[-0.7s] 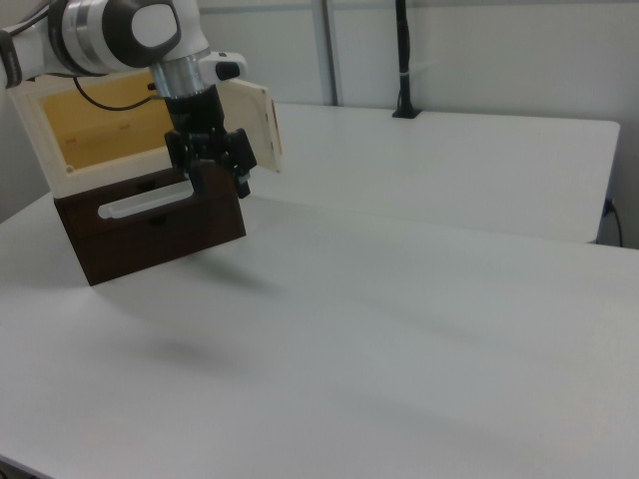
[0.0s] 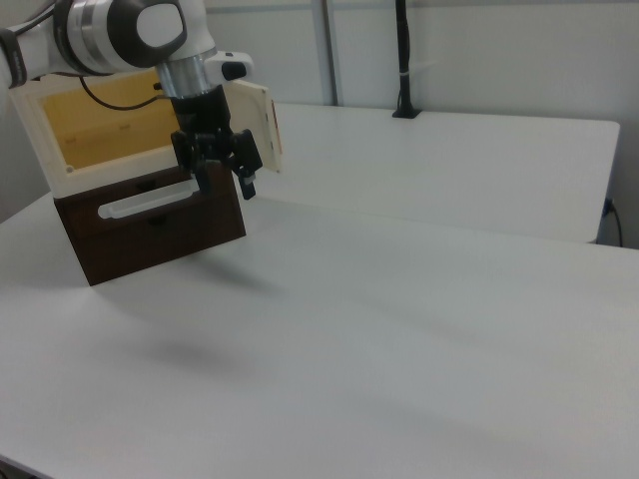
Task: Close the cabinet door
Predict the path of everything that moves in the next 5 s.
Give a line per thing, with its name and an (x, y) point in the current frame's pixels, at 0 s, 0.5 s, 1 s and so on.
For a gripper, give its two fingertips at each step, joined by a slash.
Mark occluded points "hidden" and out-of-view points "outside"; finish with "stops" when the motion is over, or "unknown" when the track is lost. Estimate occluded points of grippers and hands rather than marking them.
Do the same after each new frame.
cream cabinet door with orange handle: (231, 117) (231, 117) (231, 117) (231, 117) (231, 117) (231, 117) (223, 118) (188, 123) (154, 127) (133, 128) (126, 124)
gripper: (250, 197)/(211, 193) (235, 203)/(230, 202) (243, 179)/(243, 179) (254, 103)/(253, 103) (262, 44)/(261, 44) (267, 64)/(267, 64) (250, 87)/(250, 87) (200, 97)/(200, 97) (149, 112)/(148, 111) (109, 112)/(106, 111) (93, 106)/(90, 106)

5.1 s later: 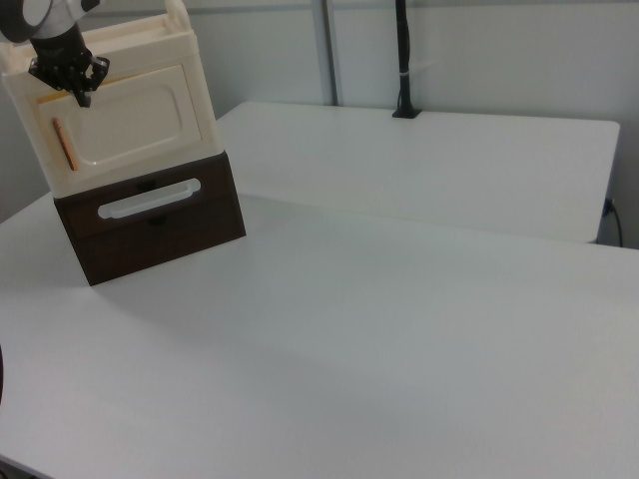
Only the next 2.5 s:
gripper: (89, 104)/(86, 104) (90, 105)/(87, 105) (99, 105)/(96, 106) (178, 148)/(175, 148) (228, 184)/(220, 184) (242, 188)/(206, 187)

